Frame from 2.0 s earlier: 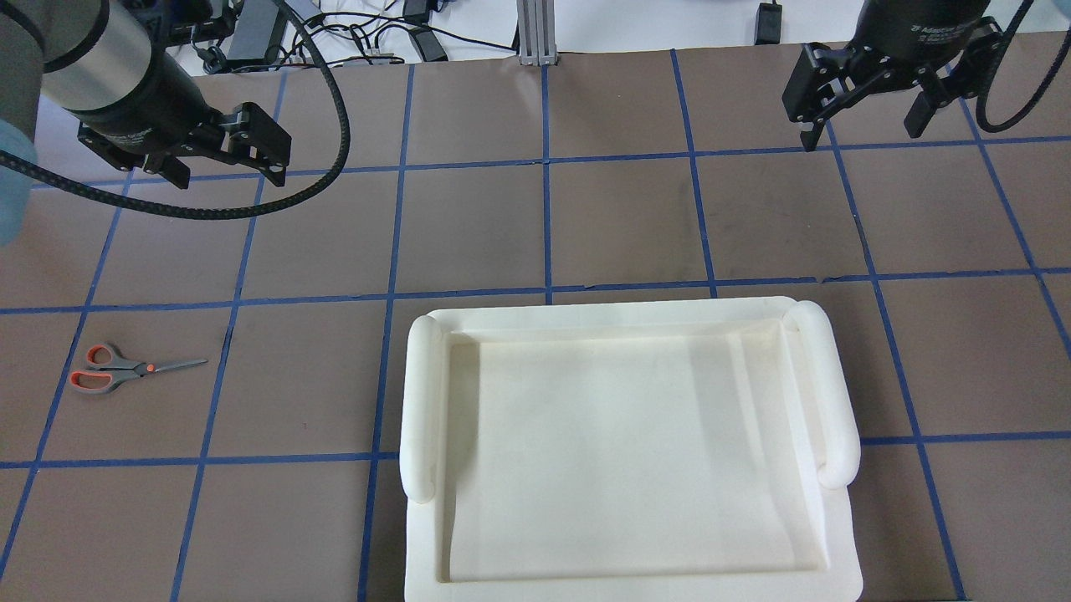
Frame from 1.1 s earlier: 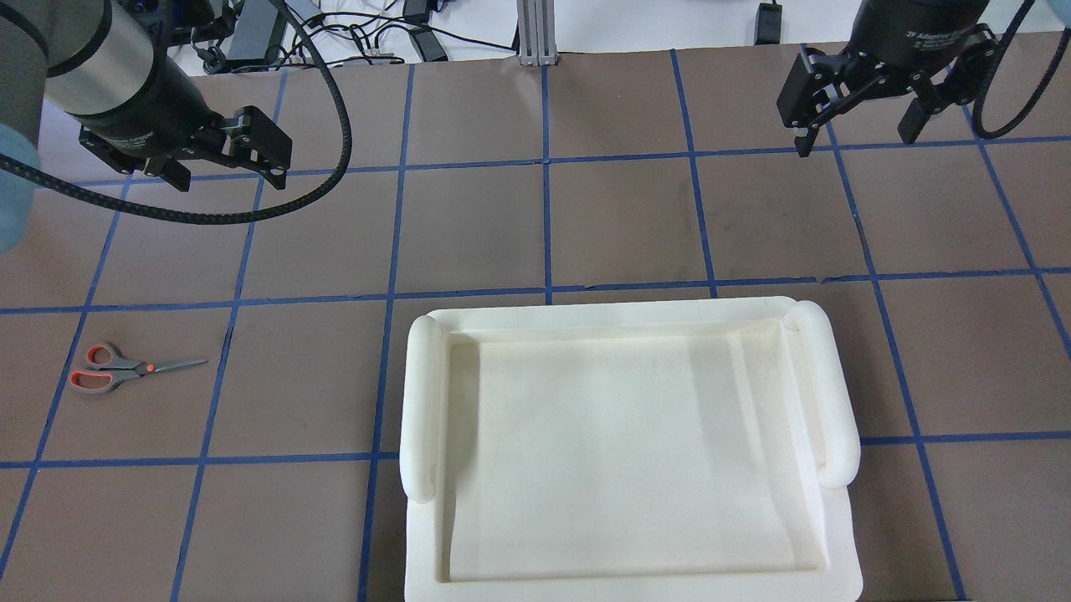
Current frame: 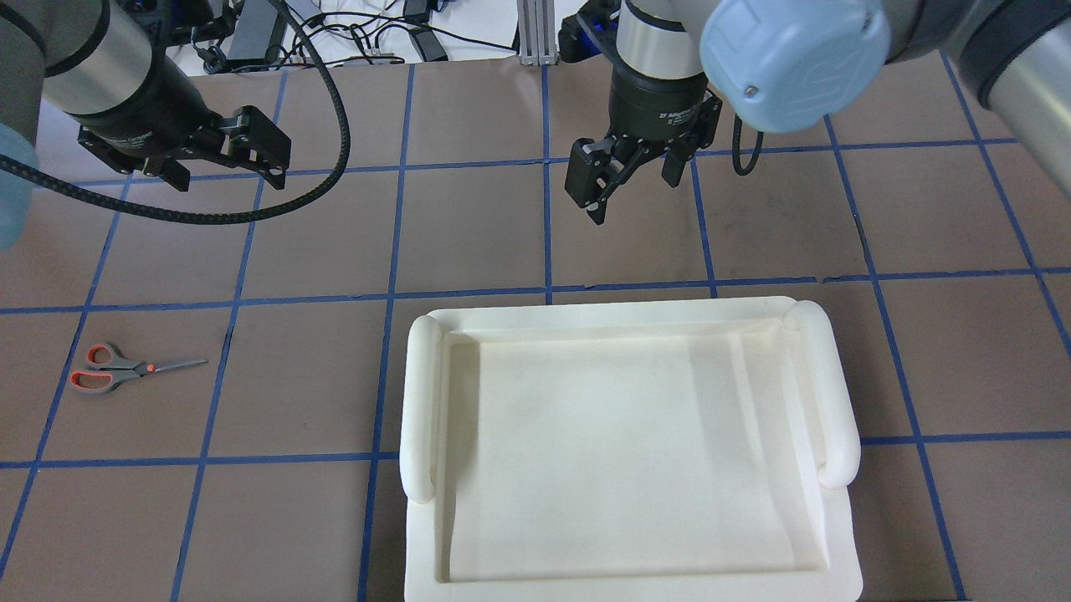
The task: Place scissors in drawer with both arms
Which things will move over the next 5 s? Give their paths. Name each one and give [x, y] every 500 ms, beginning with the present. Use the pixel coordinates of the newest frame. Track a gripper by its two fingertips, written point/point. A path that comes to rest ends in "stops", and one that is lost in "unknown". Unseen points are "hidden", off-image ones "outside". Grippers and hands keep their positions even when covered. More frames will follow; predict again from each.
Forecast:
robot's left gripper: [193, 185]/[280, 182] [146, 181]/[224, 201] [86, 219]/[139, 261] [64, 281]/[75, 335] [96, 294]/[82, 352] [120, 326]/[100, 381] [137, 347]/[117, 402] [147, 347]/[128, 402] [149, 349]/[130, 403] [148, 353]/[131, 399] [144, 362]/[136, 384]
robot's right gripper: [597, 218]/[666, 185] [582, 259]/[641, 220] [599, 276]/[620, 225] [598, 284]/[597, 234] [620, 291]/[602, 244] [598, 313]/[581, 266] [584, 330]/[576, 283] [588, 333]/[581, 287] [596, 346]/[591, 300] stops

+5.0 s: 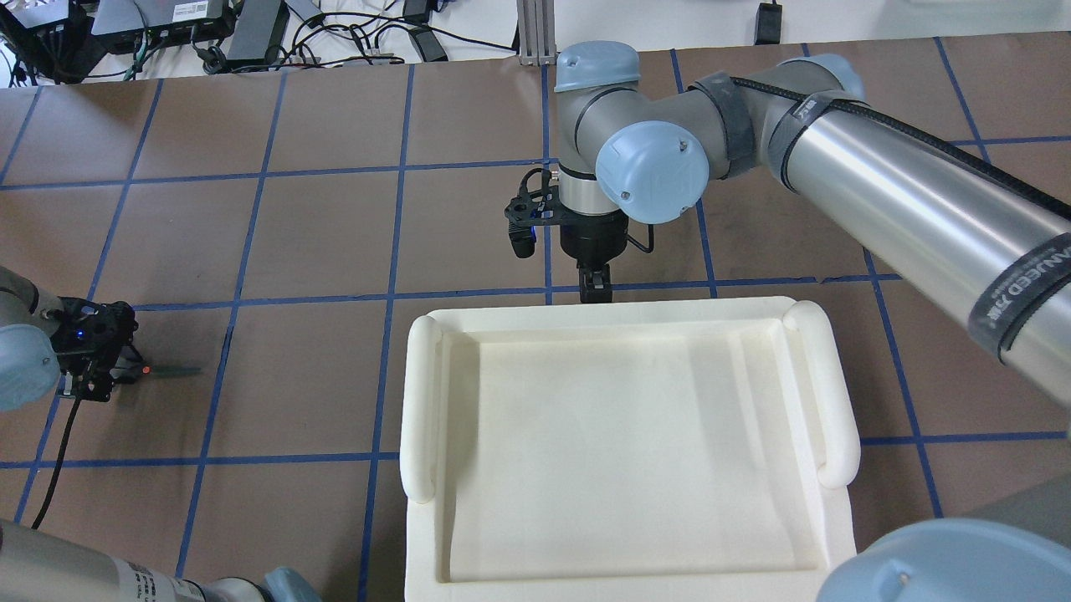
orange and grey scissors: [122, 370] [100, 343] [77, 290] [82, 213] [161, 162] [272, 144] [357, 149] [413, 177] [473, 203] [497, 216] [521, 228]
wooden drawer with white handle: hidden [597, 403] [596, 378] [595, 348] [592, 328] [593, 314] [594, 305] stops
robot's left gripper: [144, 362]/[136, 384] [122, 337]/[114, 359] [97, 290]/[89, 313] [92, 202]/[85, 226] [175, 153]/[173, 177] [282, 136]/[285, 159] [364, 144]/[367, 168] [421, 171]/[425, 195] [485, 200]/[489, 225] [501, 213]/[504, 238] [513, 219]/[517, 244]
robot's right gripper: [595, 345]/[590, 300] [590, 326]/[585, 281] [589, 292]/[584, 250] [593, 259]/[589, 218] [589, 243]/[585, 203] [588, 228]/[583, 188] [589, 219]/[584, 180] [590, 214]/[586, 175] [593, 206]/[588, 166] [630, 182]/[626, 139] [724, 137]/[726, 87]

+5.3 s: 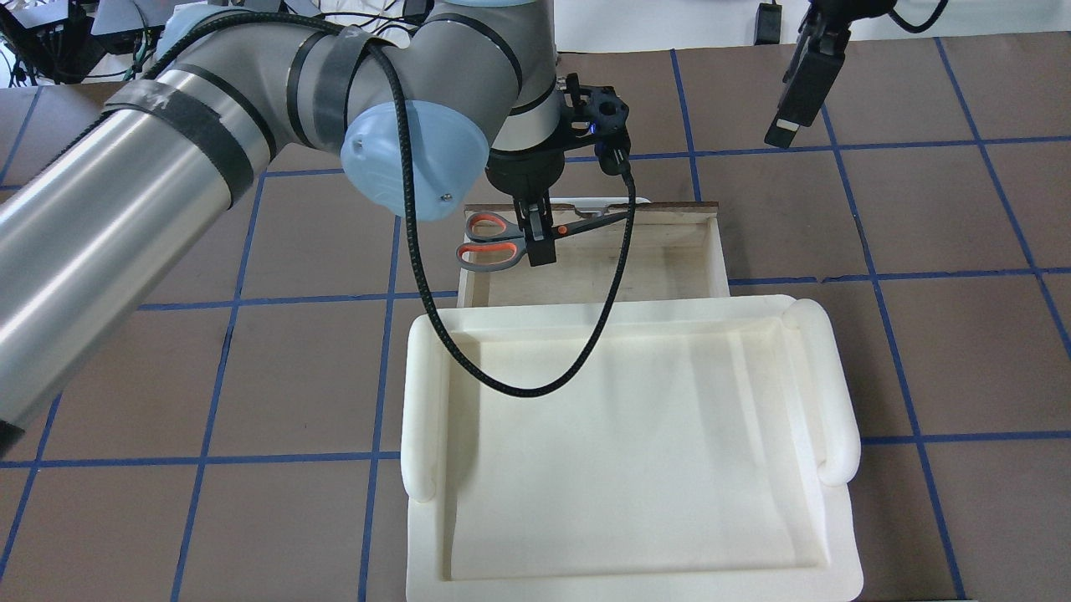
orange and grey scissors: [535, 236] [559, 257] [569, 271] [577, 284] [584, 297] stops
robot's left gripper: [538, 230]/[542, 255] [564, 250]/[569, 273] [582, 277]/[588, 300] [588, 295]/[593, 317] [585, 285]/[595, 327] [584, 266]/[598, 324] [547, 202]/[575, 260] [422, 147]/[480, 193] [257, 145]/[335, 175] [189, 140]/[279, 148] [189, 138]/[280, 143]
robot's right gripper: [773, 141]/[792, 86] [795, 139]/[860, 98] [791, 108]/[877, 81] [761, 102]/[848, 85] [752, 100]/[838, 88] [734, 107]/[820, 100] [723, 117]/[809, 115] [728, 117]/[816, 116] [749, 135]/[843, 134] [758, 154]/[858, 157] [764, 153]/[868, 160]

